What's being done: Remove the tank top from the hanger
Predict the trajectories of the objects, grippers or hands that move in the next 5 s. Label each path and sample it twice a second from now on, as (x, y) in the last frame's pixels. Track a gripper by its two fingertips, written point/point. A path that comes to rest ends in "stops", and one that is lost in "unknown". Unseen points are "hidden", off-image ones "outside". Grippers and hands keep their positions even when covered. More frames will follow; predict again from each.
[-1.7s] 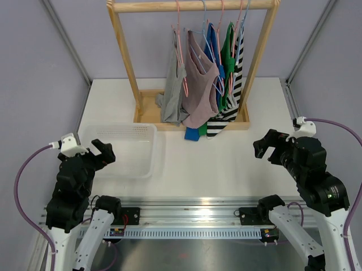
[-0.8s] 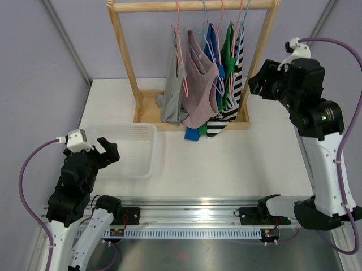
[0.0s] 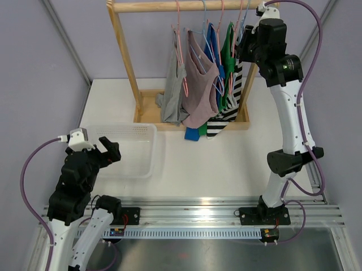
black-and-white striped tank top: (231, 96) (233, 91) (237, 88) (242, 103) (241, 142) (232, 168) (225, 181) (218, 180) (204, 182) (206, 190) (211, 190)
light blue wire hanger: (240, 45) (245, 44) (253, 48) (267, 77) (268, 139) (245, 170) (234, 175) (227, 174) (224, 174) (222, 152) (255, 104)
robot's left gripper: (96, 149)/(117, 143) (97, 149)/(118, 143) (98, 149)/(119, 143) (97, 149)/(118, 145) (131, 136)/(147, 141) (167, 139)/(182, 149) (184, 143)/(202, 155) (190, 144)/(190, 144) (150, 135)/(150, 135) (169, 152)/(169, 152) (182, 172)/(182, 172)
robot's right gripper: (238, 49)/(245, 49) (244, 50)/(244, 50) (253, 44)/(253, 44) (271, 83)/(271, 83) (276, 149)/(276, 149) (253, 183)/(253, 183) (243, 184)/(243, 184) (242, 181)/(242, 181) (236, 185)/(236, 185) (237, 184)/(237, 184) (253, 122)/(253, 122)

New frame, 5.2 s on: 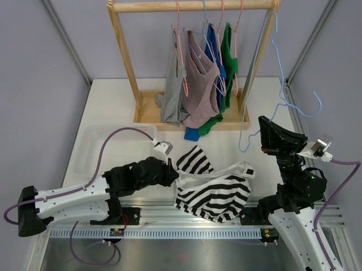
black-and-white striped tank top: (212, 189) (204, 187) (204, 187) (204, 187) (204, 187) (205, 187) (209, 187) (210, 186) (173, 160) (129, 145) (114, 152)
light blue wire hanger: (271, 85) (286, 88) (262, 68) (253, 57) (248, 49) (245, 44) stops
robot's left gripper: (178, 174)/(178, 174) (160, 164)/(173, 166) (141, 159)/(160, 165) (131, 163)/(149, 170) (133, 162)/(152, 170) (170, 166)/(189, 177) (195, 183)/(212, 196) (207, 191)/(208, 192) (174, 152)/(175, 153) (112, 135)/(113, 135) (99, 144)/(121, 136)
robot's right gripper: (262, 116)/(262, 116) (280, 107)/(280, 107) (259, 80)/(259, 80) (248, 46)/(248, 46) (240, 54)/(260, 54) (259, 92)/(284, 93) (250, 138)/(270, 134) (250, 150)/(268, 142) (250, 150)/(269, 142) (255, 141)/(274, 134) (254, 117)/(274, 114)

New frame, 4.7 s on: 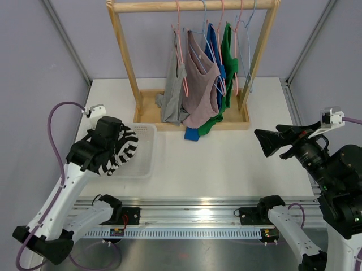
black-and-white striped tank top: (112, 150) (116, 153) (119, 155) stops
green tank top: (224, 81) (224, 81) (225, 81) (226, 81) (227, 81) (227, 80) (228, 83) (231, 107) (233, 136) (229, 158) (228, 164)
pink wire hanger: (235, 49) (235, 49) (235, 49) (236, 49) (237, 49) (237, 48) (241, 51) (250, 81) (256, 131) (242, 173) (238, 181)
blue tank top: (209, 86) (209, 86) (209, 86) (209, 86) (209, 86) (210, 86) (210, 86) (210, 88) (210, 92) stops
robot's left gripper: (107, 140)/(109, 139) (103, 143)/(125, 136) (107, 144)/(127, 140) (115, 145)/(135, 143) (120, 145)/(140, 145) (125, 146)/(145, 147) (126, 147)/(146, 148) (125, 147)/(145, 149) (129, 145)/(148, 149) (160, 143)/(178, 152) (191, 149)/(208, 161)
robot's right gripper: (257, 129)/(277, 125) (249, 99)/(268, 98) (240, 59)/(251, 59) (235, 50)/(242, 50) (235, 51)/(237, 51) (235, 50)/(235, 50) (241, 45)/(241, 45) (249, 72)/(249, 72) (255, 139)/(255, 139) (239, 183)/(239, 183) (236, 187)/(236, 187)

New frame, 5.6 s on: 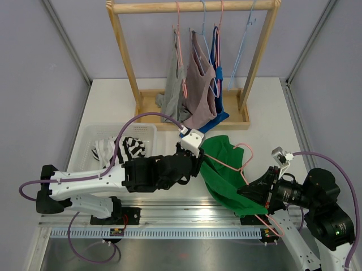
green tank top: (227, 176) (217, 173) (213, 176) (211, 180) (209, 183) stops
pink wire hanger: (239, 183) (233, 184) (229, 174) (262, 137) (281, 104) (264, 82) (258, 55) (257, 46) (256, 46) (252, 46) (250, 46)
robot's left gripper: (198, 153)/(204, 156) (166, 144)/(166, 144) (164, 149)/(164, 149) (193, 187)/(193, 187) (159, 170)/(177, 175) (131, 162)/(152, 168) (123, 163)/(143, 169) (124, 163)/(144, 169) (126, 163)/(147, 170) (162, 162)/(182, 172) (191, 174)/(209, 186)
robot's right gripper: (238, 189)/(238, 189) (236, 193)/(236, 193) (236, 191)/(236, 191) (250, 139)/(250, 139) (286, 115)/(286, 115) (259, 85)/(259, 85) (251, 53)/(251, 53) (256, 47)/(256, 47) (250, 47)/(258, 49) (258, 65)/(282, 66) (242, 144)/(258, 136)

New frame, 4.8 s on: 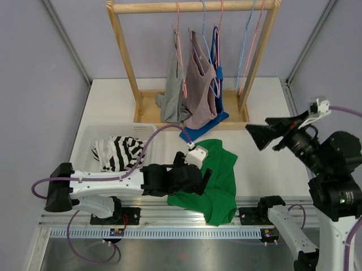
green tank top: (207, 183) (207, 183) (203, 180) (191, 171) (130, 148) (122, 157) stops
blue tank top: (211, 94) (211, 94) (211, 94) (211, 94) (211, 94) (211, 94) (212, 93) (213, 92) (215, 91) (217, 89) (222, 91)
pink wire hanger: (218, 50) (218, 50) (218, 50) (218, 50) (218, 50) (218, 50) (218, 50) (220, 49) (221, 49) (225, 47) (235, 57)
robot's left gripper: (187, 170)/(205, 181) (197, 181)/(213, 193) (210, 190)/(210, 191) (186, 160)/(186, 160) (121, 134)/(121, 134) (122, 147)/(126, 147) (119, 150)/(139, 148) (109, 144)/(130, 139) (116, 145)/(137, 142) (119, 145)/(140, 144) (122, 145)/(143, 145)
robot's right gripper: (248, 124)/(266, 118) (245, 165)/(259, 152) (246, 180)/(259, 164) (247, 182)/(261, 165) (249, 182)/(263, 164) (241, 130)/(250, 120) (225, 62)/(240, 61) (215, 53)/(228, 52) (223, 53)/(225, 53) (224, 52)/(224, 52) (235, 49)/(235, 49)

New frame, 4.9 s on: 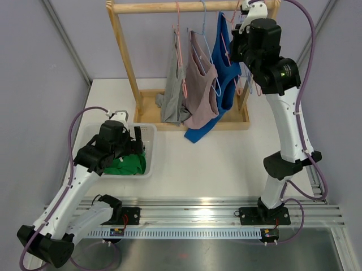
blue tank top: (219, 82) (227, 114) (226, 151) (220, 168) (220, 168) (220, 168) (206, 174) (207, 177) (215, 184) (212, 183) (210, 182)
pink wire hanger: (232, 45) (243, 88) (240, 155) (225, 174) (225, 173) (225, 174) (222, 179) (227, 166) (249, 124) (264, 104) (241, 72)
robot's left gripper: (122, 146)/(142, 145) (119, 141)/(140, 142) (126, 138)/(145, 142) (151, 147)/(168, 152) (176, 154)/(194, 162) (188, 156)/(189, 156) (154, 143)/(154, 143) (166, 153)/(167, 153) (188, 184)/(188, 184) (164, 172)/(183, 177) (135, 162)/(156, 167)
robot's right gripper: (232, 45)/(232, 45) (244, 92)/(244, 92) (244, 162)/(244, 162) (229, 184)/(229, 184) (225, 179)/(225, 179) (227, 180)/(227, 180) (226, 187)/(226, 187) (234, 183)/(234, 183) (252, 144)/(252, 144) (268, 116)/(268, 116) (241, 82)/(241, 82)

